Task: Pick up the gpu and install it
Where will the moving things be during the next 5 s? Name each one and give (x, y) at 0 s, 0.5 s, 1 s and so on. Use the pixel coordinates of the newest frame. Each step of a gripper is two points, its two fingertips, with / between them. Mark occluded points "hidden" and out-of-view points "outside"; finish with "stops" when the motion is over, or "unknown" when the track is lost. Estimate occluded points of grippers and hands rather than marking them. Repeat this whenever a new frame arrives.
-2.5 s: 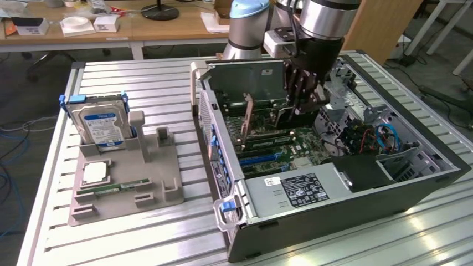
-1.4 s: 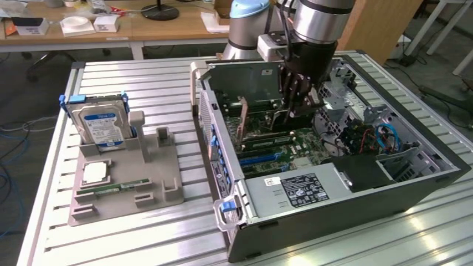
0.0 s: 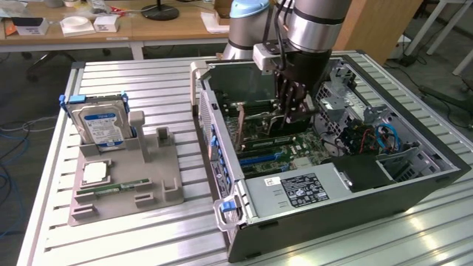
graphics card with metal bracket: (273, 128) (273, 129) (272, 131) (271, 132) (270, 133) (270, 135) (269, 136) (268, 138) (267, 139) stops
gripper: (282, 124)/(285, 129) (281, 125)/(285, 130) (280, 127)/(283, 133) (280, 128)/(283, 134) (279, 129)/(282, 134) (278, 130)/(281, 136) (277, 132)/(280, 138) (276, 134)/(279, 139) (275, 135)/(278, 140) stops

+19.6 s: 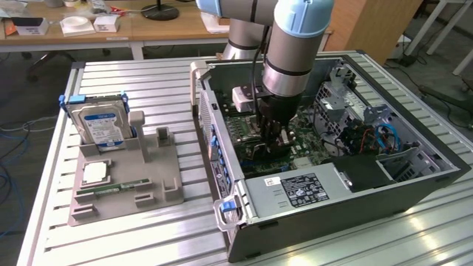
gripper: (264, 150)/(267, 156) (264, 149)/(267, 157) (264, 148)/(268, 156) (264, 147)/(268, 155) (264, 146)/(268, 154) (265, 144)/(269, 152) (265, 143)/(269, 151) (266, 141)/(270, 149) stops

